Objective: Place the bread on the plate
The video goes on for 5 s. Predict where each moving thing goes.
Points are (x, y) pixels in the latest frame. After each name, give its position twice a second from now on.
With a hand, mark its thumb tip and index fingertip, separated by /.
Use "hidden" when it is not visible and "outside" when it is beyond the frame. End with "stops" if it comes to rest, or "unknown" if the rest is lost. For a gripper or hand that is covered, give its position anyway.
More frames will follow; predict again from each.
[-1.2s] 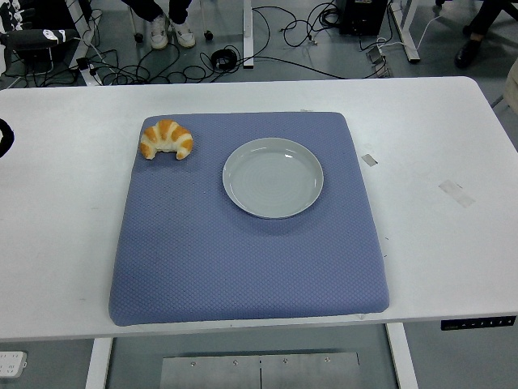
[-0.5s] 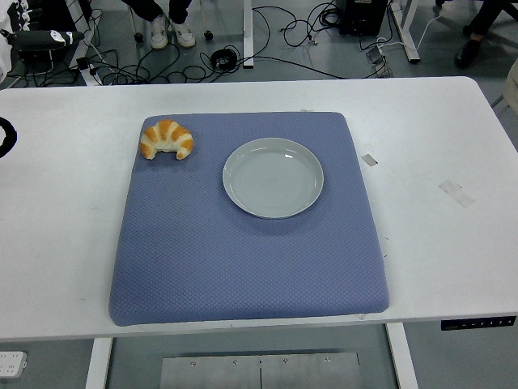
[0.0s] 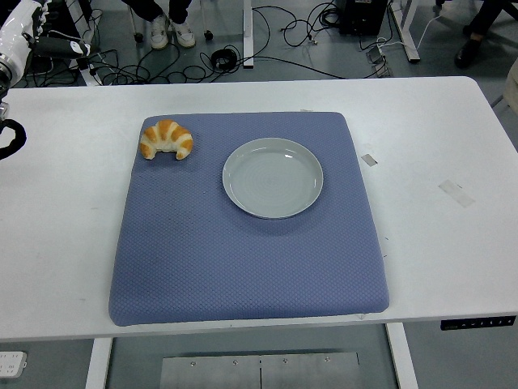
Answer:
croissant: (167, 139) (167, 139) (167, 139) (167, 139) (167, 139) (167, 139) (167, 139) (167, 139) (167, 139) (168, 139) (177, 128)
black and white robot hand: (95, 50)/(58, 14) (142, 75)/(118, 16) (164, 97)/(149, 35) (167, 118)/(156, 56) (171, 138)/(166, 77) (169, 148)/(168, 89) (165, 154)/(168, 96) (163, 153)/(167, 96) (164, 157)/(170, 104) (167, 153)/(175, 118) (177, 139)/(185, 109)

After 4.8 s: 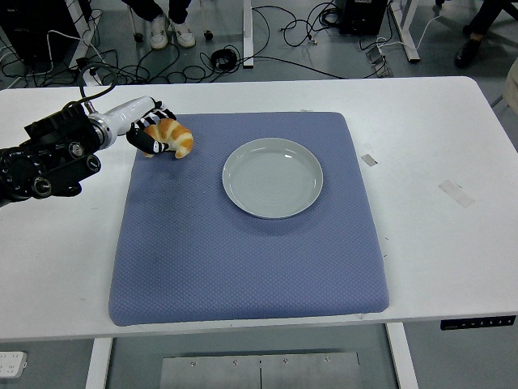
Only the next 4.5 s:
croissant: (168, 137) (194, 112) (244, 127) (267, 149) (270, 159) (280, 169) stops
black and white robot hand: (168, 148)/(176, 118) (194, 123)/(202, 93) (242, 136)/(255, 108) (265, 157)/(280, 129) (268, 167)/(284, 139) (271, 176)/(292, 121) (262, 141)/(272, 77) (193, 87)/(182, 29) (118, 48)/(88, 7) (92, 43)/(59, 10)

